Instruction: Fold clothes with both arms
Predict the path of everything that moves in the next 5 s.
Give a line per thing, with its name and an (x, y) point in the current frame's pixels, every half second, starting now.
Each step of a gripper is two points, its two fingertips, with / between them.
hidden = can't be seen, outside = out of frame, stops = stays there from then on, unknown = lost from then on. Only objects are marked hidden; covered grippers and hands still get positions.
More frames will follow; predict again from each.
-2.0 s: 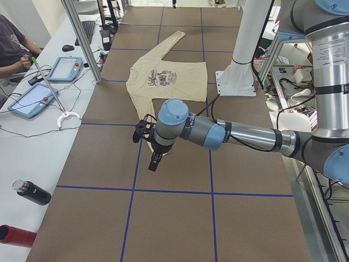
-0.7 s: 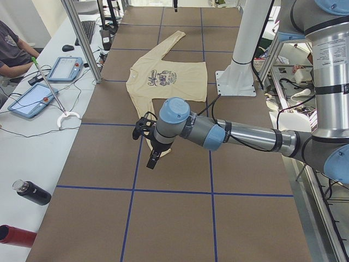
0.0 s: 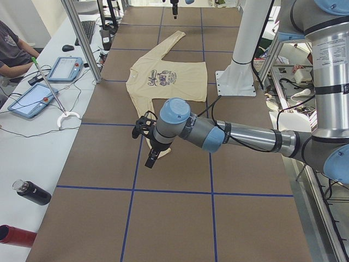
robot's left gripper: (149, 165)/(157, 147) (149, 162)/(158, 145) (149, 161)/(158, 144) (149, 161)/(158, 144) (149, 161)/(158, 144) (149, 161)/(158, 143) (149, 159)/(158, 142) (150, 156)/(159, 139) (151, 152)/(160, 136) (150, 148)/(159, 131) (145, 150)/(152, 134)
robot's right gripper: (176, 20)/(177, 16) (175, 28)/(177, 25) (177, 32)/(179, 29) (178, 33)/(181, 30) (179, 33)/(180, 32) (177, 32)/(177, 32) (167, 37)/(167, 37) (154, 50)/(154, 50) (144, 67)/(144, 67) (144, 83)/(144, 83) (140, 88)/(142, 87)

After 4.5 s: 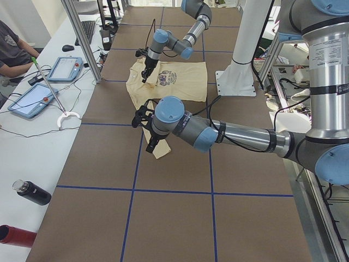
robot's left gripper: (151, 148)/(160, 131) (145, 150)/(152, 133) (147, 155)/(152, 140) (152, 160)/(156, 147) (157, 160)/(160, 151) (156, 160)/(158, 152) (157, 159)/(158, 153) (158, 153)/(158, 153) (151, 116)/(151, 115) (144, 72)/(144, 72) (146, 49)/(146, 49)
robot's right gripper: (144, 82)/(144, 82) (140, 88)/(142, 87) (142, 84)/(148, 81) (151, 65)/(158, 63) (156, 53)/(162, 51) (157, 52)/(163, 49) (157, 51)/(163, 49) (158, 50)/(164, 47) (164, 44)/(169, 41) (168, 38)/(172, 34) (171, 33)/(175, 30)

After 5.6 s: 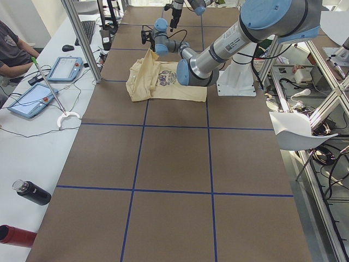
robot's left gripper: (152, 48)/(152, 48) (152, 49)/(152, 47) (154, 54)/(153, 42) (160, 68)/(161, 56) (164, 75)/(166, 62) (165, 79)/(165, 66) stops
robot's right gripper: (172, 32)/(175, 29) (172, 33)/(176, 29) (177, 41)/(182, 38) (187, 52)/(192, 50) (197, 57)/(203, 54) (199, 61)/(206, 58) (199, 63)/(206, 60) (201, 63)/(206, 61) (202, 63)/(207, 61) stops

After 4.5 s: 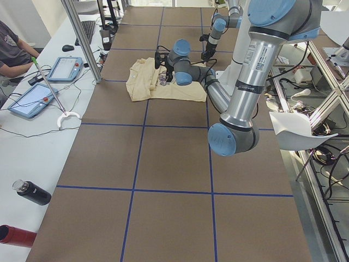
robot's left gripper: (166, 80)/(166, 66) (166, 80)/(166, 67) (167, 81)/(166, 67) (182, 95)/(179, 82) (199, 100)/(195, 90) (202, 100)/(198, 92) (203, 101)/(200, 94) (205, 102)/(202, 96) (207, 102)/(204, 96) (206, 100)/(205, 99) (206, 96)/(206, 96)

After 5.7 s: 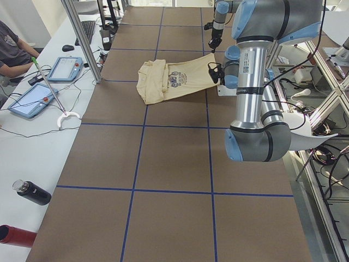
cream long-sleeve printed shirt: (175, 79) (171, 80) (168, 80) (164, 81) (161, 81) stops
robot's left gripper: (221, 83)/(221, 83) (213, 76)/(213, 76) (181, 77)/(181, 77) (161, 84)/(161, 84) (149, 93)/(149, 92) (143, 95)/(143, 95) (141, 96)/(141, 95) (138, 95)/(137, 87) stops
robot's right gripper: (213, 53)/(213, 53) (206, 46)/(206, 46) (179, 47)/(179, 47) (162, 47)/(162, 47) (152, 56)/(152, 56) (148, 59)/(148, 59) (145, 60)/(145, 59) (142, 55)/(149, 52) (160, 53)/(169, 53) (172, 60)/(181, 59) (175, 62)/(183, 61)

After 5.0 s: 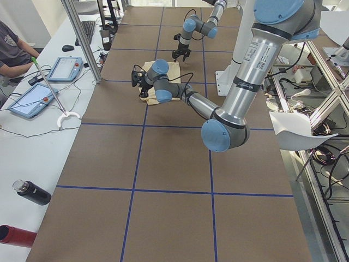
cream long-sleeve printed shirt: (160, 82) (160, 82) (160, 82) (160, 82) (161, 81) (173, 76) (178, 75) (181, 74) stops
robot's left gripper: (140, 96)/(140, 88) (140, 98)/(140, 89) (140, 98)/(140, 90) (140, 99)/(140, 91) (140, 99)/(140, 91) (145, 92)/(144, 84) (154, 86)/(153, 77) (168, 87)/(166, 78) (182, 89)/(179, 81) (186, 93)/(182, 85) (191, 96)/(188, 89)
robot's right gripper: (175, 62)/(183, 61) (174, 62)/(182, 61) (174, 63)/(181, 62) (178, 63)/(178, 63) (179, 60)/(179, 60) (198, 57)/(198, 57) (213, 56)/(216, 54) (205, 50)/(212, 44) (176, 47)/(184, 43) (166, 42)/(173, 38) (164, 42)/(172, 38)

